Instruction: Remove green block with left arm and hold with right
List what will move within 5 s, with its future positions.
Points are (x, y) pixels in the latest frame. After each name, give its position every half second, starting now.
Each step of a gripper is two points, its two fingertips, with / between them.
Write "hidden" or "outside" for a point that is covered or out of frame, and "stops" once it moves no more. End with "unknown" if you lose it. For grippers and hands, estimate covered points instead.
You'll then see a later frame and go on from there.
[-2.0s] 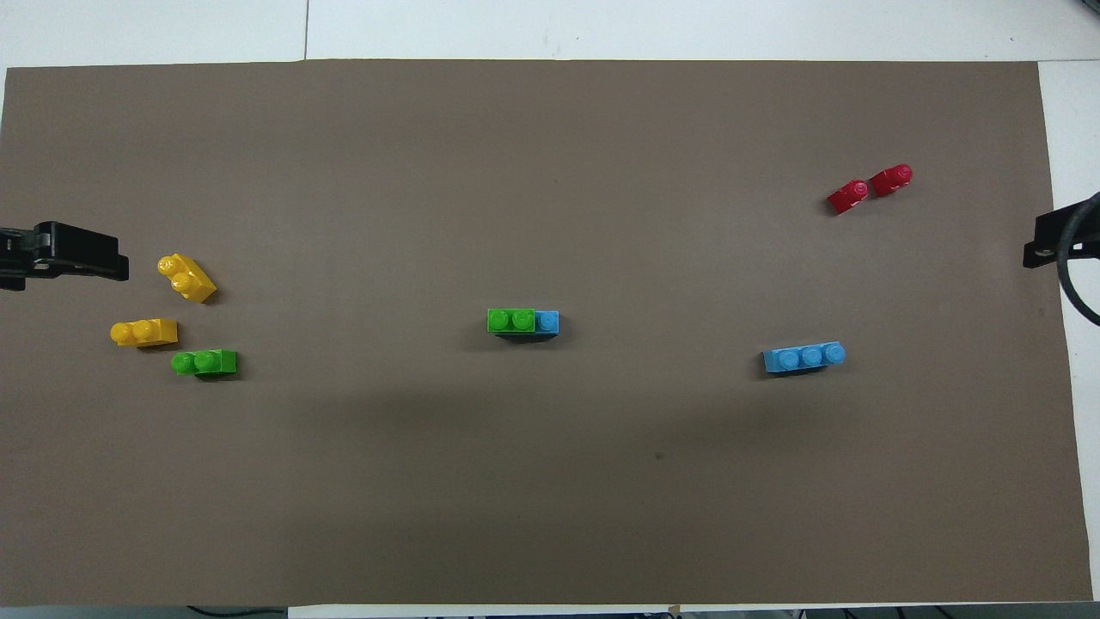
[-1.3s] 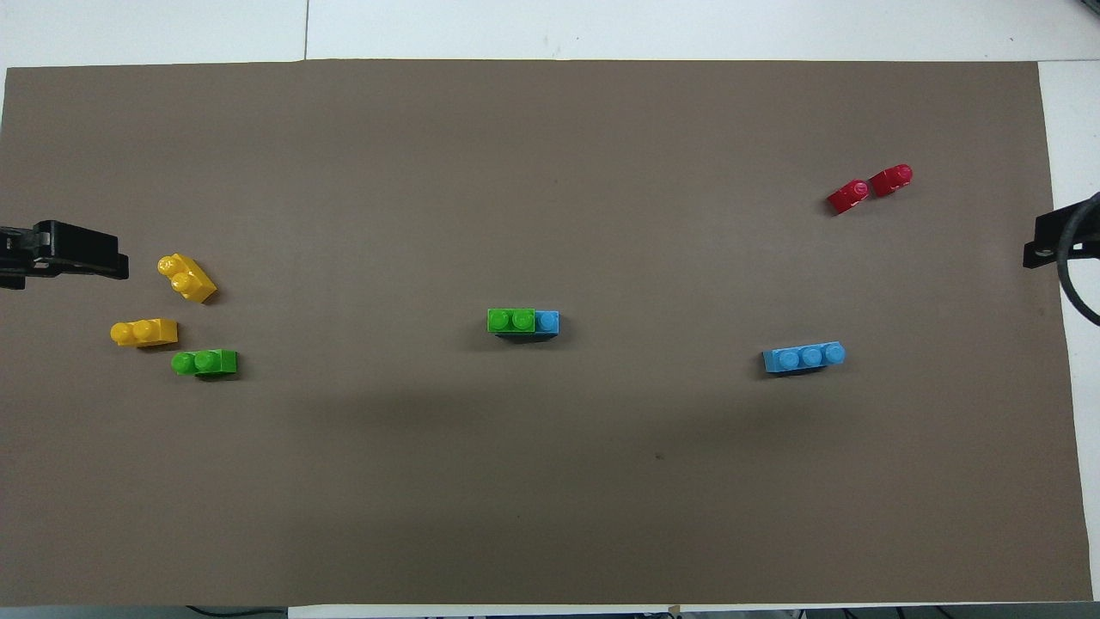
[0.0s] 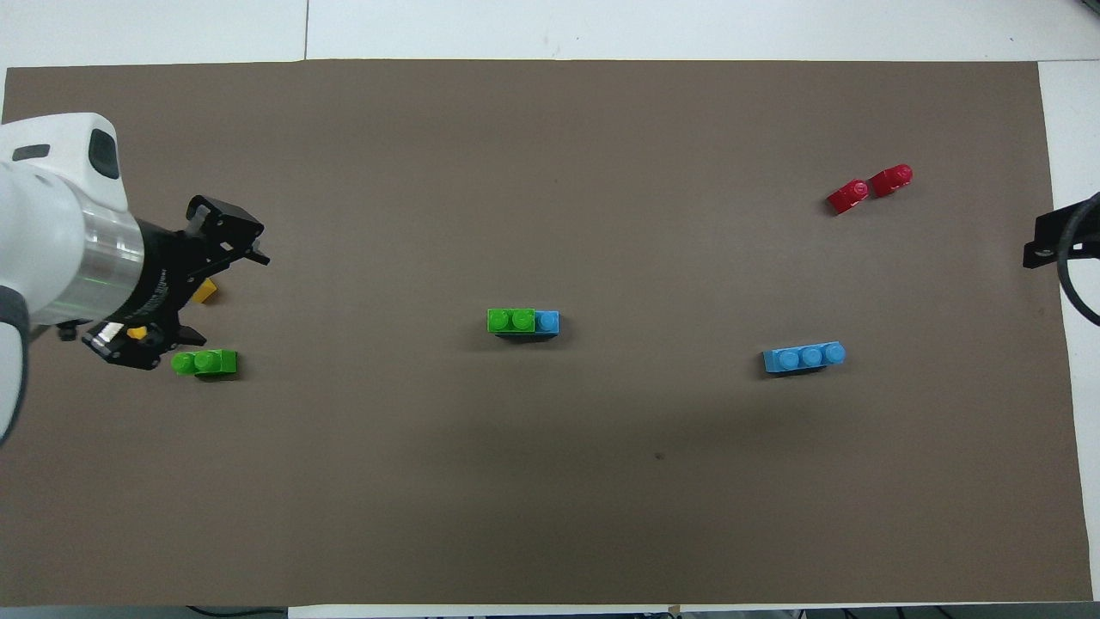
robot's left gripper: (256, 256)/(198, 331) (360, 275)/(346, 364) (453, 310)/(453, 392) (488, 298)/(489, 372) (488, 297)/(493, 367) (485, 283)/(493, 352) stops
robot's right gripper: outside/(1033, 255) outside/(1033, 255) outside/(1033, 255) outside/(1033, 255) outside/(1033, 255) outside/(1034, 255) outside/(1057, 266) (982, 346)/(942, 261) (807, 354)/(794, 276) (704, 354)/(697, 288) (646, 352)/(647, 287)

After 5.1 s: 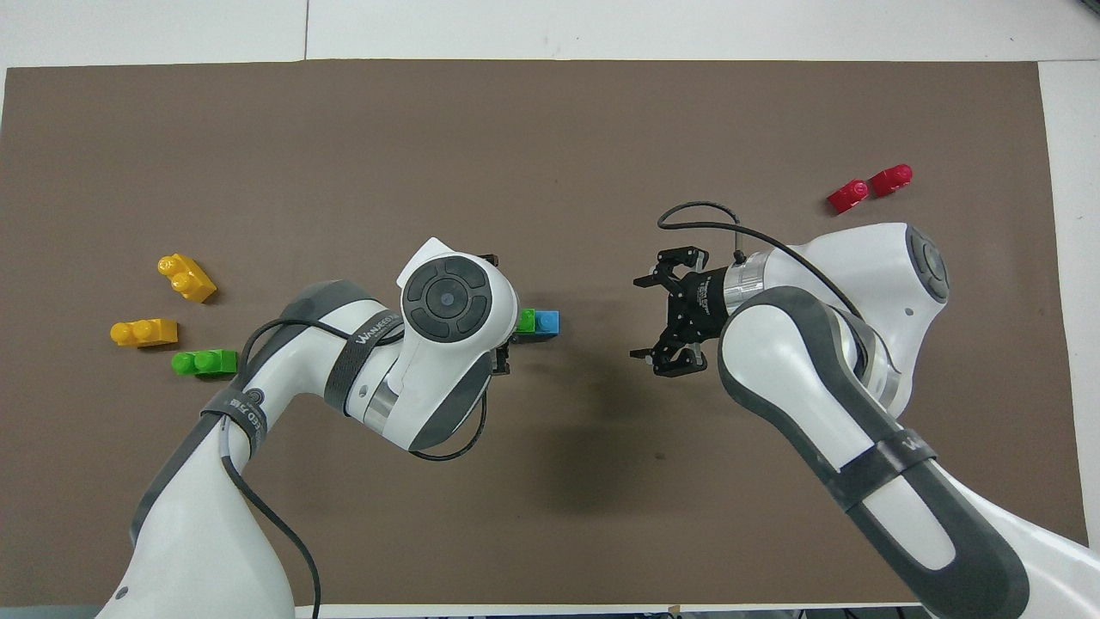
green block: (511, 320) (511, 320) (511, 320) (511, 320) (511, 320) (511, 321) (512, 323) (508, 330) (512, 325) (510, 320) (491, 299)
robot's left gripper: (492, 283)/(499, 345) (492, 282)/(499, 345) (491, 282)/(498, 344) (491, 282)/(498, 344) (490, 281)/(497, 343) (489, 281)/(497, 343) (489, 281)/(497, 343) (489, 283)/(497, 344) (492, 303)/(495, 337) (492, 308)/(494, 332) (476, 276)/(480, 301)
robot's right gripper: (635, 352)/(637, 287) (612, 354)/(617, 293) (580, 356)/(588, 297) (563, 360)/(571, 301) (553, 366)/(560, 307) (548, 369)/(555, 310) (539, 366)/(543, 318) (537, 351)/(538, 328) stops

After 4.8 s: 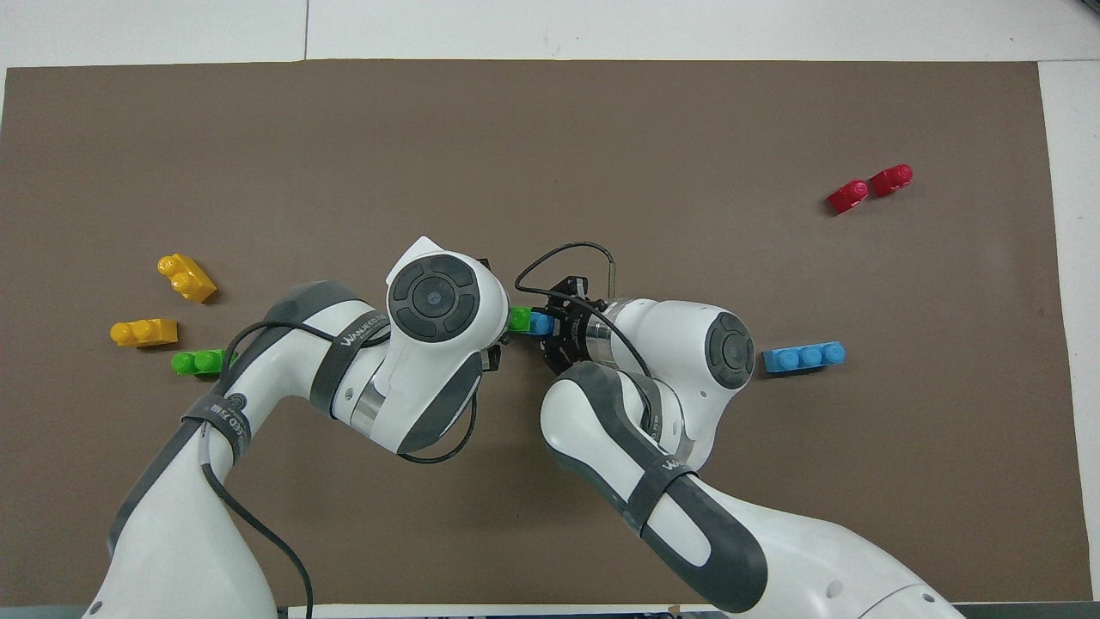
green block: (507, 316) (468, 281) (354, 274) (275, 284) (256, 298) (261, 308) stops
long blue block: (519, 322) (519, 335) (519, 337) (520, 338) (522, 340) (524, 340) (524, 340) (524, 340) (526, 340) (573, 327) (648, 302)
robot's left gripper: (487, 303)/(490, 328) (452, 272)/(455, 299) (343, 251)/(340, 277) (260, 263)/(250, 286) (242, 276)/(228, 295) (258, 284)/(242, 301) (267, 280)/(233, 303) (257, 259)/(204, 294) (213, 236)/(145, 266) (155, 247)/(69, 267) (96, 285)/outside
robot's right gripper: (536, 335)/(538, 312) (534, 347)/(535, 325) (535, 347)/(535, 325) (537, 348)/(536, 325) (538, 348)/(537, 325) (540, 348)/(539, 326) (541, 349)/(540, 326) (542, 349)/(540, 326) (542, 349)/(540, 326) (580, 340)/(578, 317) (659, 314)/(653, 289)

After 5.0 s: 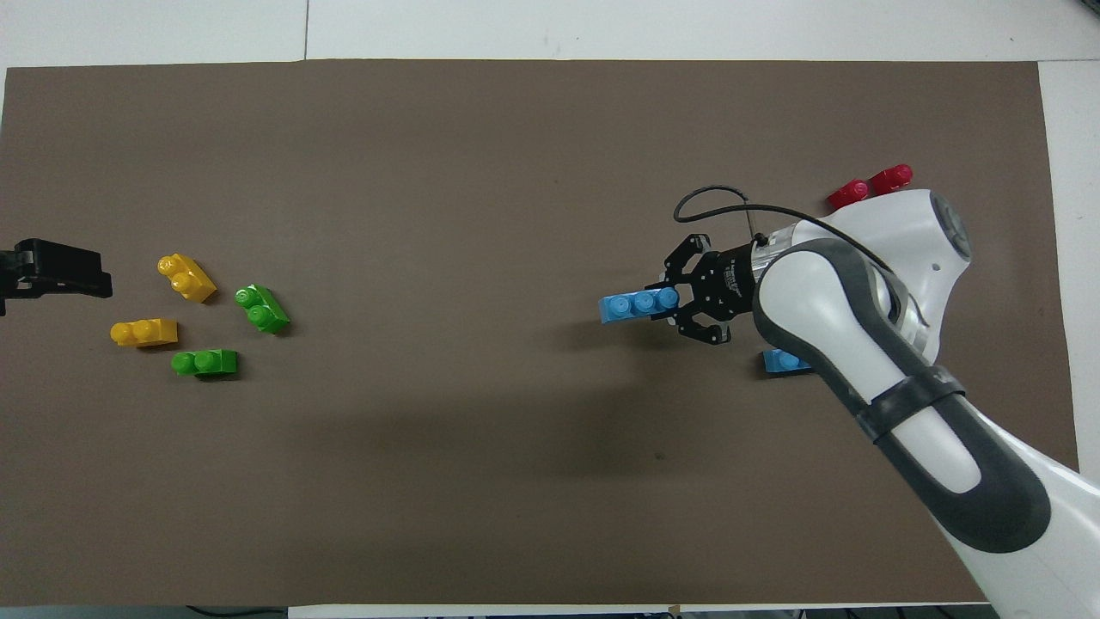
long blue block: (639, 304) (743, 282) (807, 260) (798, 253) (780, 261) stops
robot's left gripper: (99, 283)/outside (71, 311)/outside (62, 315)/outside (65, 308)/outside (81, 295)/outside stops
robot's right gripper: (651, 317)/(646, 292) (781, 288)/(773, 264) (823, 260)/(815, 236) (813, 256)/(806, 233) (793, 269)/(786, 247) (788, 288)/(770, 240) (827, 287)/(796, 225) (881, 289)/(821, 240) (957, 321)/(874, 290) (1041, 344)/(940, 317) (1054, 329)/(955, 298)

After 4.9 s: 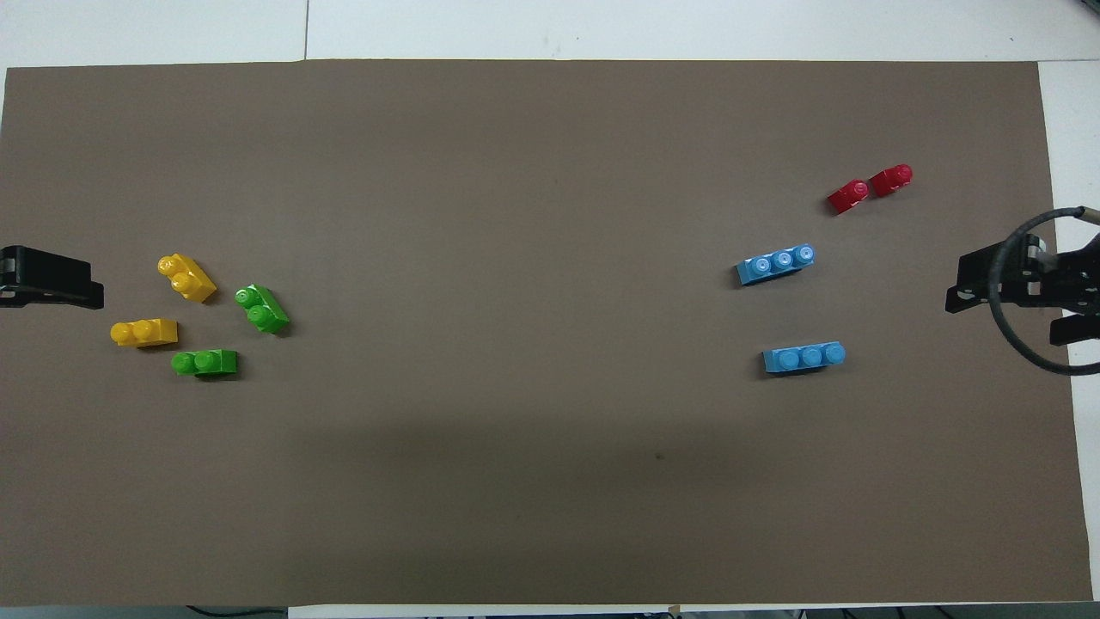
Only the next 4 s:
robot's right gripper: (1052, 331)/(953, 301) (1072, 330)/(972, 298) (1077, 327)/(977, 295) (1092, 325)/(990, 293) outside/(1007, 284) outside/(1008, 271) stops

